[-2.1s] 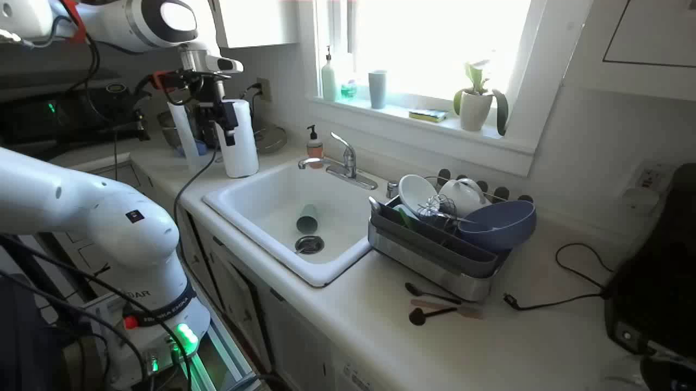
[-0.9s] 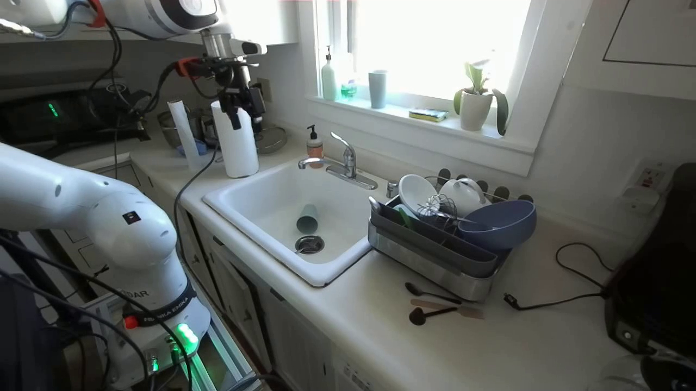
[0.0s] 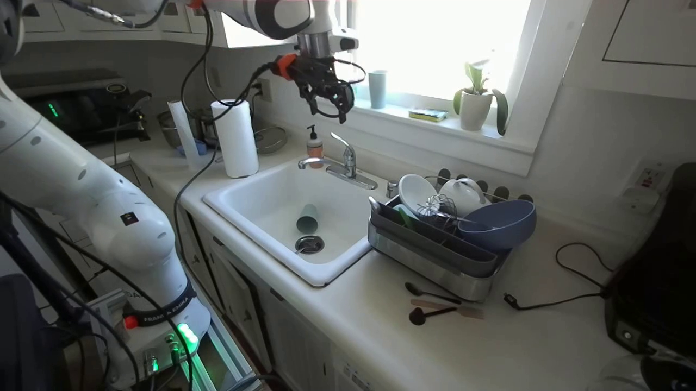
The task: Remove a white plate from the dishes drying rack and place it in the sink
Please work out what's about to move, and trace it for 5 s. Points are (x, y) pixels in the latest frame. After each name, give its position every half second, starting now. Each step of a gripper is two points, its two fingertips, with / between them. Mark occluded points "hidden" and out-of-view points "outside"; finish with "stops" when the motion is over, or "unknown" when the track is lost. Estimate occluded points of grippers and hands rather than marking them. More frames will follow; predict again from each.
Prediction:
gripper: (343, 122)/(317, 115) (369, 127)/(344, 119) (374, 129)/(349, 120) (397, 150)/(376, 134) (415, 174)/(398, 156) (417, 184)/(407, 171) (418, 183)/(410, 171) (419, 184)/(414, 176) stops

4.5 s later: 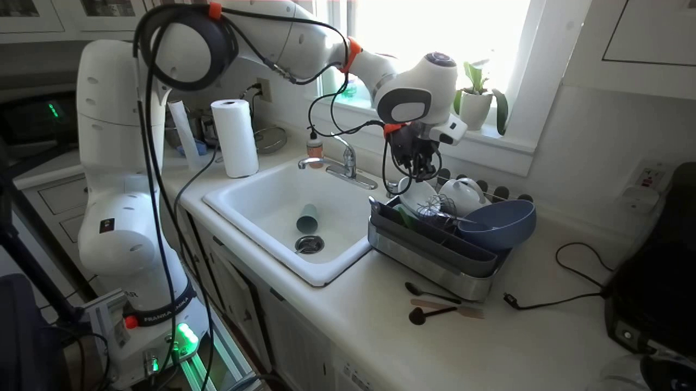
gripper: (419, 182)/(416, 176) (417, 181)/(414, 176) (417, 179)/(416, 178) (418, 176)/(418, 175) (420, 172)/(419, 170) (425, 166)/(424, 165) (424, 167)/(424, 165) (423, 179)/(420, 173) (423, 191)/(416, 183) (416, 194)/(409, 188) (413, 198)/(407, 193)

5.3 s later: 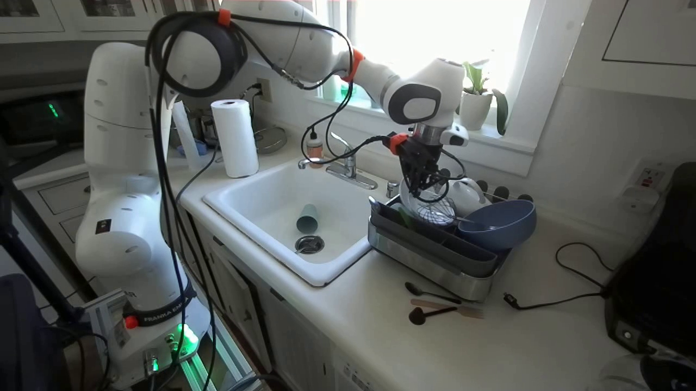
small white plate: (432, 201) (433, 194) (434, 186) (432, 180) (416, 177) (400, 175) (385, 175) (375, 184) (367, 193) (363, 206) (360, 219)
white bowl: (416, 197) (416, 197) (416, 197) (417, 197) (421, 201) (425, 206) stops
gripper: (416, 197)/(412, 194) (421, 193)/(419, 191) (424, 179)/(423, 178) (426, 164)/(425, 163) (411, 151)/(409, 150) (388, 149)/(386, 149) (374, 163)/(372, 163) (361, 177)/(360, 177) (357, 177)/(355, 177) (346, 184)/(345, 184) (345, 207)/(344, 207)

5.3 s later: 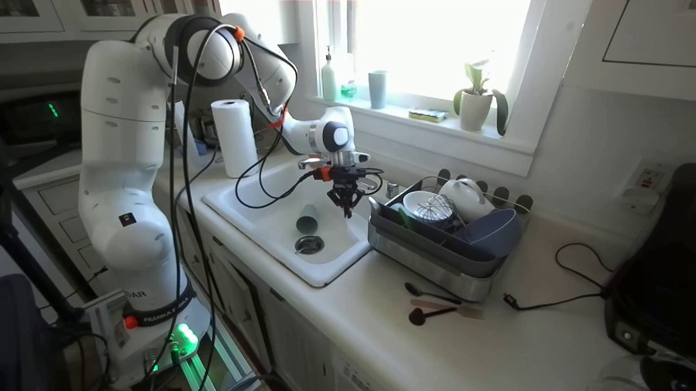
small white plate: (358, 226) (357, 232) (357, 231) (357, 232) (357, 232) (356, 231) (351, 227) (347, 226) (348, 230) (348, 234) (348, 239)
gripper: (350, 216)/(348, 216) (349, 227)/(347, 227) (351, 223)/(350, 223) (350, 224)/(348, 224) (348, 225)/(347, 225) (348, 223)/(347, 223) (342, 218)/(340, 219) (338, 217)/(336, 217) (338, 220)/(337, 220) (343, 228)/(341, 228) (347, 230)/(345, 230)

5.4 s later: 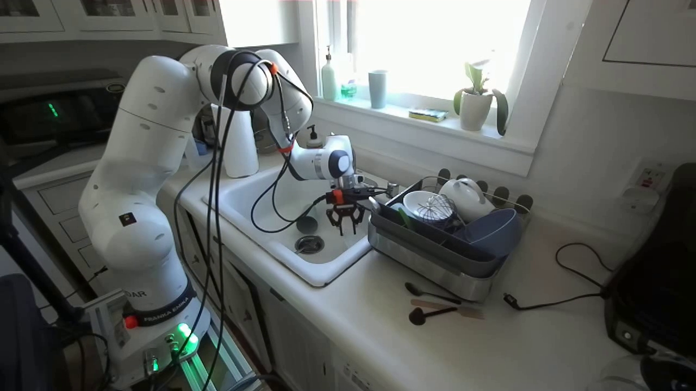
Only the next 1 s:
gripper: (354, 233)/(343, 234) (359, 231)/(338, 234) (355, 221)/(332, 223)

